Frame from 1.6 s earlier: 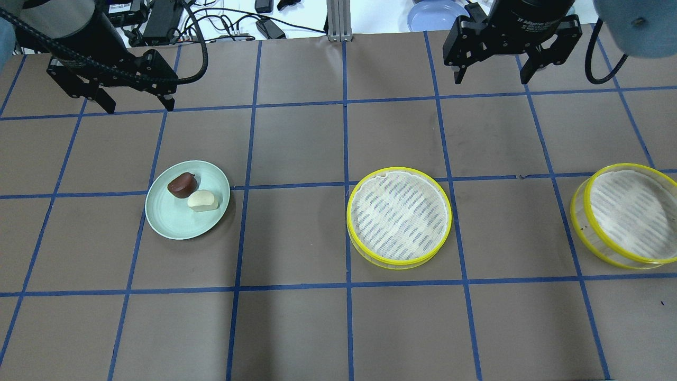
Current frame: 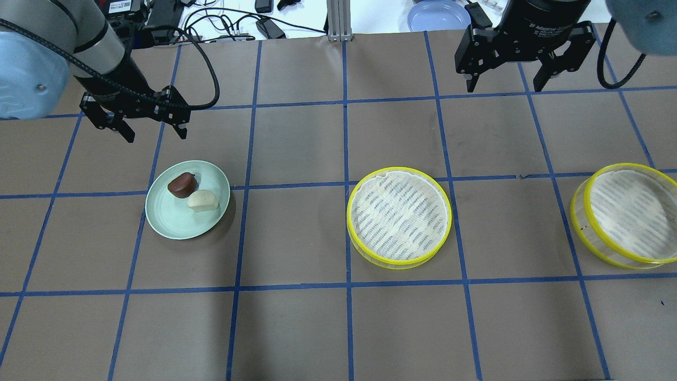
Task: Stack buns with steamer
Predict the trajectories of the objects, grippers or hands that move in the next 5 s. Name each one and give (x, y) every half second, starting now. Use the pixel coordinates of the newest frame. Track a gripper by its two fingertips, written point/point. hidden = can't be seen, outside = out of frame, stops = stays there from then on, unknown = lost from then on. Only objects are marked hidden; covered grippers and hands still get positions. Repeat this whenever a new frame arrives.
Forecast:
white bun: (202, 200) (202, 200) (202, 200) (202, 200) (202, 200) (202, 200) (202, 200) (203, 200) (199, 192) (230, 173) (293, 168)
yellow-rimmed steamer tray: (628, 216) (628, 216) (628, 216) (628, 216) (628, 216) (628, 216) (628, 216) (634, 214) (645, 203) (637, 182) (608, 166)
robot's left gripper: (135, 139)/(183, 136) (144, 162)/(188, 157) (158, 185)/(198, 181) (173, 196)/(209, 192) (181, 200)/(214, 196) (181, 203)/(214, 197) (185, 204)/(219, 196) (199, 205)/(210, 202) (188, 195)/(194, 194) (217, 169)/(221, 167) (297, 164)/(301, 161)
robot's right gripper: (471, 89)/(533, 88) (473, 88)/(535, 87) (476, 79)/(538, 77) (568, 92)/(632, 88) outside outside outside outside outside outside (669, 153)/(674, 152)

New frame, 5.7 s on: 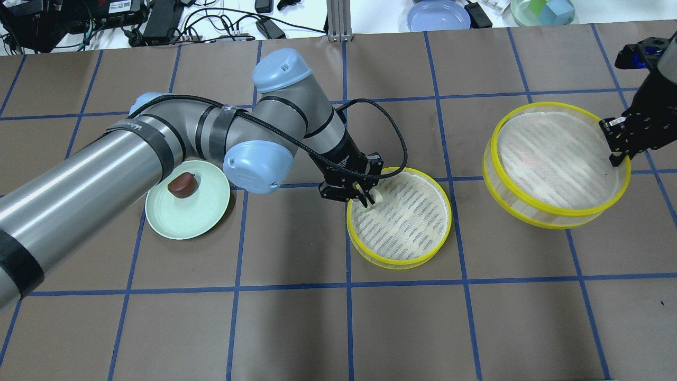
white bun: (370, 201) (370, 215) (367, 225) (367, 225) (367, 225) hidden hidden hidden hidden hidden hidden
brown bun: (182, 185) (182, 185) (182, 185) (182, 185) (182, 185) (182, 185) (181, 186) (181, 186) (180, 181) (179, 170) (208, 157)
yellow-rimmed steamer tray: (556, 165) (527, 174) (494, 182) (451, 187) (415, 198) (406, 205) stops
robot's left gripper: (366, 202)/(370, 200) (361, 213)/(381, 202) (341, 197)/(378, 177) (249, 147)/(291, 137) (159, 131)/(202, 134) (153, 146)/(188, 158) (164, 167)/(192, 181) (172, 179)/(197, 191) (180, 187)/(190, 191) (177, 170)/(182, 171) (206, 155)/(210, 155)
robot's right gripper: (619, 161)/(624, 161) (586, 172)/(590, 171) (554, 181)/(559, 181) (508, 187)/(513, 187) (468, 199)/(472, 199) (461, 208)/(465, 208) (459, 207)/(463, 207) stops

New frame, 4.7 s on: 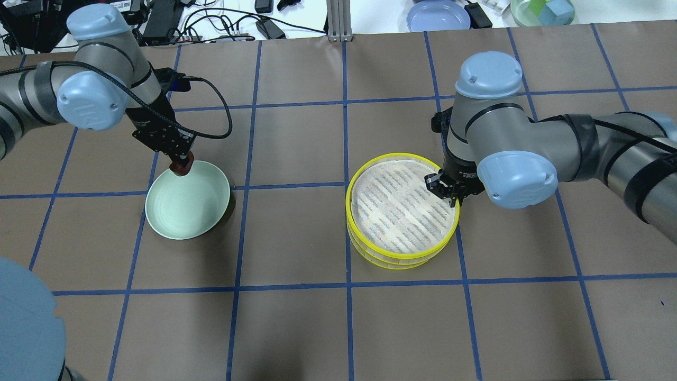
brown bun: (182, 164) (223, 155) (275, 159) (328, 173) (360, 195) (382, 215) (386, 237) stops
robot's left gripper: (181, 163)/(186, 164) (221, 153)/(225, 153) (271, 154)/(275, 153) (323, 171)/(328, 169) (360, 194)/(365, 191) (366, 223)/(391, 211) (355, 213)/(398, 193) (266, 144)/(312, 133) (184, 131)/(237, 129) (147, 132)/(200, 128) (139, 131)/(192, 127)
robot's right gripper: (456, 204)/(460, 203) (456, 203)/(460, 203) (456, 205)/(460, 205) (453, 188)/(470, 186) (456, 107)/(512, 101) (455, 83)/(517, 82) (456, 90)/(519, 89) stops

